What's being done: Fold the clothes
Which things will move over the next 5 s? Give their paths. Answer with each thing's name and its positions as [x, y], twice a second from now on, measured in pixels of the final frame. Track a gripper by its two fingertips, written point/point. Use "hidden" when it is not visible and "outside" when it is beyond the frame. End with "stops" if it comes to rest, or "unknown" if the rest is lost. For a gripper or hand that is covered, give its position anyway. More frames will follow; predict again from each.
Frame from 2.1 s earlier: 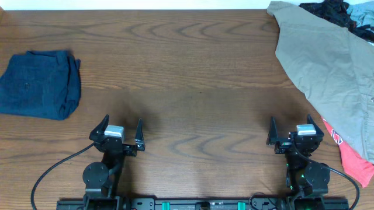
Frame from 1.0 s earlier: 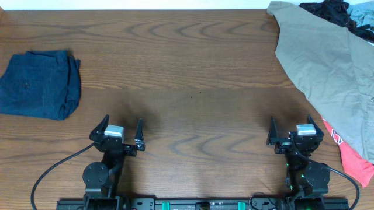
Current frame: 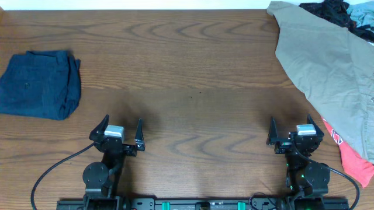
khaki shorts: [333, 73] [333, 73] [333, 73] [333, 73] [333, 73] [333, 73] [333, 73] [333, 73] [333, 72] [328, 68] [308, 70]
robot's left gripper: [109, 116]/[140, 121] [109, 116]/[140, 121] [109, 116]/[140, 121] [110, 116]/[140, 120] [116, 124]/[144, 126] stops
robot's right gripper: [273, 118]/[306, 115] [273, 118]/[306, 115] [273, 118]/[306, 115] [270, 118]/[302, 115] [267, 120]/[298, 116] [270, 103]/[301, 101] [295, 67]/[325, 72] [347, 84]/[370, 98] [343, 95]/[357, 103] [343, 80]/[343, 80] [256, 107]/[256, 107]

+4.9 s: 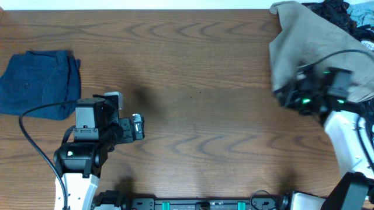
khaki shorts: [317, 61] [283, 98] [282, 101] [282, 101] [282, 101] [262, 99] [243, 97] [223, 92] [208, 88] [202, 84] [175, 81]
robot's left gripper: [114, 122]/[143, 120] [114, 123]/[143, 120] [122, 132]/[148, 123] [154, 141]/[178, 129] [214, 138]/[232, 134] [232, 144]/[233, 143] [171, 103]/[172, 102] [133, 110]/[151, 91] [149, 130]/[169, 116] [154, 115]/[155, 114] [107, 71]/[110, 68]
robot's right gripper: [273, 94]/[273, 94] [220, 122]/[227, 121] [250, 111]/[267, 113] [275, 108]/[298, 119] stops

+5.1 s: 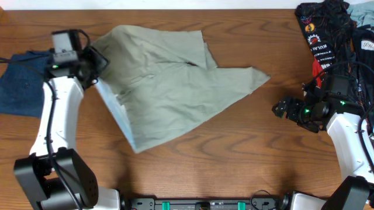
khaki shorts: [164, 80] [162, 81] [162, 81] [162, 81] [162, 81] [174, 87] [184, 94] [185, 97] [188, 99] [195, 99] [195, 99]
robot's left gripper: [92, 72]/[104, 58] [126, 122]/[147, 107] [141, 149]/[163, 137] [142, 147]/[163, 134] [142, 147]/[163, 133] [142, 147]/[163, 134] [139, 159]/[161, 146] [136, 163]/[159, 151] [133, 164]/[158, 153] stops
robot's right gripper: [274, 108]/[297, 119] [265, 98]/[288, 106] [253, 89]/[275, 93] [251, 80]/[266, 88] [256, 82]/[256, 82] [279, 99]/[279, 99] [277, 126]/[296, 131] [274, 92]/[297, 97] [265, 99]/[270, 100] [278, 89]/[294, 93] [245, 83]/[259, 82]

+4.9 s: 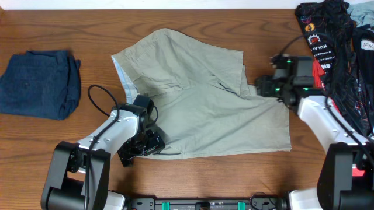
robot's left gripper: [133, 164]/[158, 153] [133, 164]/[158, 153] [133, 164]/[158, 153] [133, 164]/[158, 153] [131, 161]/[157, 150] [126, 162]/[149, 142] [134, 169]/[149, 146] [137, 159]/[149, 137] [136, 156]/[143, 141] [138, 150]/[138, 149] [143, 167]/[143, 167]
robot's right gripper: [254, 81]/[268, 82] [230, 93]/[239, 91] [259, 44]/[262, 44] [268, 65]/[296, 68] [266, 110]/[292, 119] [268, 129]/[290, 149] [266, 142]/[281, 162] [269, 142]/[273, 149] [271, 146]/[271, 146] [271, 146]/[271, 146] [276, 148]/[276, 148]

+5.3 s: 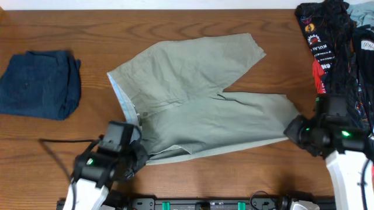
khaki shorts: [195, 99] [210, 102] [210, 103] [203, 102] [200, 99] [199, 100] [201, 102] [209, 105] [215, 107] [220, 108] [220, 111]
robot's left gripper: [142, 160]/[143, 159] [138, 156]/[139, 156] [131, 132]/[132, 132] [125, 120]/[125, 119] [120, 114]/[121, 113] [112, 125]/[124, 111] [106, 125]/[124, 105] [109, 135]/[129, 114] [125, 133]/[147, 117] [143, 123]/[163, 111] [158, 122]/[158, 122]
robot's right gripper: [293, 132]/[293, 132] [319, 111]/[319, 111] [303, 68]/[303, 68] [268, 46]/[268, 46] [248, 38]/[248, 38] [241, 39]/[254, 40] [252, 66]/[262, 67] [253, 81]/[261, 80] [284, 107]/[286, 108] [288, 107]/[292, 108] [266, 97]/[268, 97]

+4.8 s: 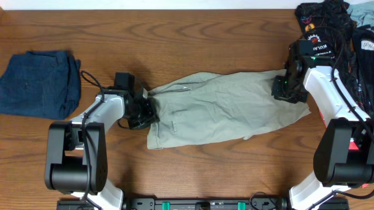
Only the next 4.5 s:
khaki shorts: [223, 109] [216, 114] [193, 110] [186, 114] [190, 116] [197, 117] [203, 118] stops
robot's left gripper: [157, 121]/[159, 120] [151, 129]/[151, 129] [144, 104]/[144, 104] [150, 96]/[150, 96] [152, 97]/[152, 97] [167, 95]/[168, 95] [207, 97]/[208, 97] [195, 103]/[209, 97] [149, 88]/[172, 78] [153, 94]/[174, 85]
robot's right gripper: [278, 97]/[283, 98] [244, 100]/[244, 100] [194, 128]/[194, 128] [173, 137]/[175, 136] [225, 101]/[230, 100] [250, 119]/[253, 118] [242, 121]/[245, 121] [261, 131]/[268, 131] [231, 110]/[237, 109] [212, 133]/[219, 131]

